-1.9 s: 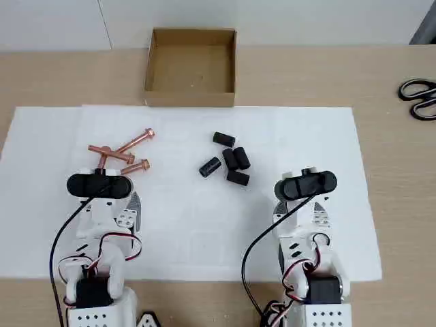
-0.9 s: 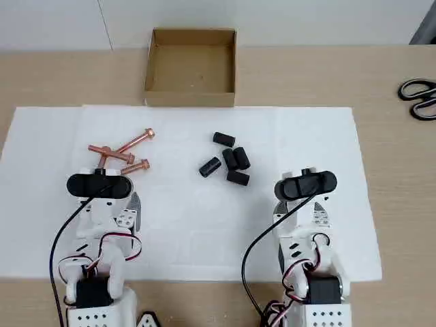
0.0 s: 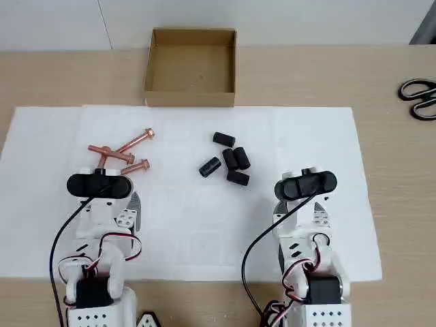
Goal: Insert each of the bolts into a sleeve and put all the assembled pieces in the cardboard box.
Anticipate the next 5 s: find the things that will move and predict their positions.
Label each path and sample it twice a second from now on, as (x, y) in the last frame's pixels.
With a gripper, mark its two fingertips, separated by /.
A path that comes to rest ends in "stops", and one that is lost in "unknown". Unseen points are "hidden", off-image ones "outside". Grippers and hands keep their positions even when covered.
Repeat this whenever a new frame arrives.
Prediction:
black sleeve: (238, 178) (238, 178) (238, 178) (238, 178) hidden hidden (237, 178) (236, 181) (242, 173) (256, 173) (262, 177)
left gripper: (102, 188)/(134, 191) (85, 182)/(118, 184) (42, 167)/(76, 167) (57, 151)/(95, 146) (59, 160)/(96, 155) (59, 163)/(95, 158) stops
right gripper: (285, 193)/(311, 191) (312, 184)/(341, 186) (378, 162)/(414, 172) (310, 144)/(343, 145) (243, 177)/(265, 164) (229, 186)/(248, 171) (228, 186)/(246, 172) (228, 187)/(244, 173) (236, 179)/(247, 168) (251, 178)/(262, 167) (257, 181)/(268, 171)

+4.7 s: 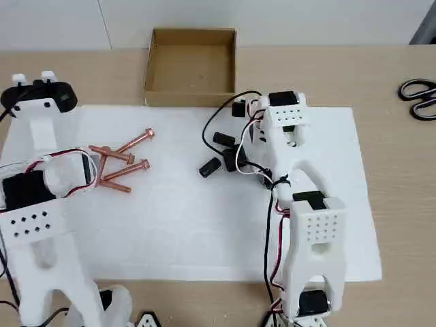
black sleeve: (263, 177) (262, 176) (263, 177) (267, 165) stops
copper bolt: (108, 184) (108, 184) (108, 184) (108, 184) (108, 184) (108, 184) (108, 184) (108, 184) (108, 184) (109, 193) (110, 214)
left gripper: (60, 163)/(97, 158) (60, 163)/(97, 158) (60, 163)/(97, 158) (64, 166)/(100, 163) (76, 163)/(106, 172) (114, 158)/(141, 172) (125, 155)/(149, 168) (123, 156)/(146, 171) (123, 160)/(145, 177) (127, 163)/(146, 179) (133, 162)/(146, 174)
right gripper: (258, 181)/(268, 171) (257, 181)/(267, 170) (258, 182)/(268, 171) (261, 169)/(273, 160) stops

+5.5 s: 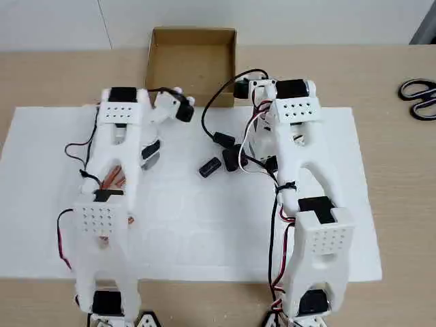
black sleeve: (268, 163) (268, 163) hidden hidden (283, 153) (273, 170) (232, 198) stops
copper bolt: (133, 172) hidden hidden (134, 107) (143, 133) (159, 129) (186, 127) (213, 138) (225, 146) (227, 151) (228, 157)
left gripper: (138, 161)/(146, 169) (148, 145)/(157, 152) (137, 114)/(149, 119) (127, 109)/(142, 112) (135, 133)/(152, 135) (152, 130)/(167, 129) (179, 129)/(194, 128) (206, 138)/(221, 140) (218, 146)/(233, 149) (221, 151)/(236, 153) (221, 157)/(236, 159)
right gripper: (262, 167)/(275, 158) (262, 167)/(275, 158) (266, 139)/(281, 134) (272, 126)/(292, 122) (273, 155)/(292, 149) (248, 181)/(263, 174) (227, 196)/(240, 190) (227, 197)/(240, 191) stops

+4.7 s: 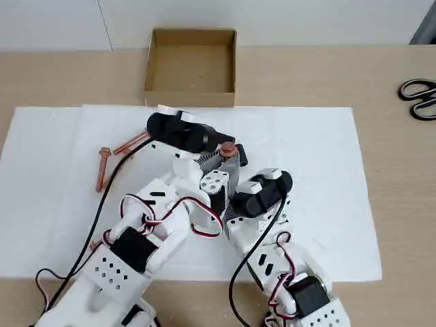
black sleeve: (233, 196) (232, 196) (232, 197) hidden hidden (232, 193) (239, 191) hidden hidden (236, 63) hidden
copper bolt: (228, 153) (227, 162) (228, 173) (231, 180) (234, 181) (232, 185) (241, 183) hidden hidden hidden hidden
left gripper: (221, 153)/(236, 155) (220, 162)/(235, 165) (221, 172)/(235, 177) (224, 179)/(237, 185) (226, 179)/(239, 186) (217, 175)/(241, 199) (171, 167)/(213, 175) (118, 170)/(169, 173) (76, 178)/(129, 175) (62, 187)/(114, 178) (63, 189)/(116, 181)
right gripper: (227, 200)/(240, 193) (226, 201)/(240, 193) (226, 201)/(240, 193) (227, 201)/(241, 193) (228, 201)/(241, 193) (227, 198)/(240, 191) (233, 192)/(247, 187) (247, 167)/(261, 161) (245, 116)/(260, 110) (219, 68)/(233, 62) (203, 72)/(219, 65)

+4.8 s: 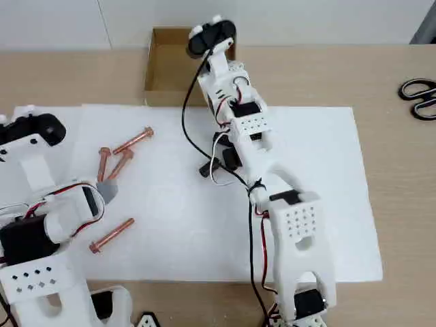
right gripper: (203, 70)/(217, 65) (202, 75)/(223, 66) (204, 87)/(228, 78) (207, 104)/(232, 98) (208, 120)/(233, 121) (199, 154)/(222, 163) (198, 162)/(218, 172) (200, 163)/(215, 172) (213, 126)/(228, 132) (226, 129)/(241, 133) (238, 164)/(252, 168)

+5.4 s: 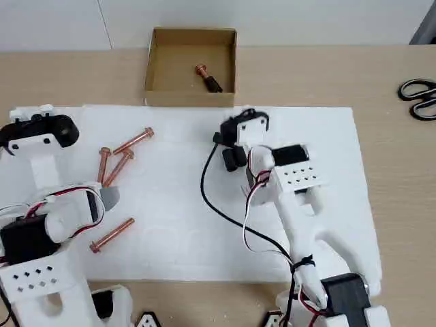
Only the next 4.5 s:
black sleeve: hidden (262, 213) (262, 214) (262, 211) (262, 204) (263, 200) stops
left gripper: (67, 187)/(118, 189) (67, 187)/(118, 189) (67, 187)/(118, 189) (68, 187)/(119, 189) (70, 187)/(120, 190) (76, 180)/(121, 187) (94, 165)/(132, 177) (107, 159)/(141, 173) (111, 160)/(137, 173) (113, 162)/(129, 172)
right gripper: (247, 192)/(261, 196) (253, 208)/(267, 209) (255, 214)/(269, 212) (255, 211)/(269, 209) (255, 204)/(270, 201) (255, 200)/(270, 197) stops

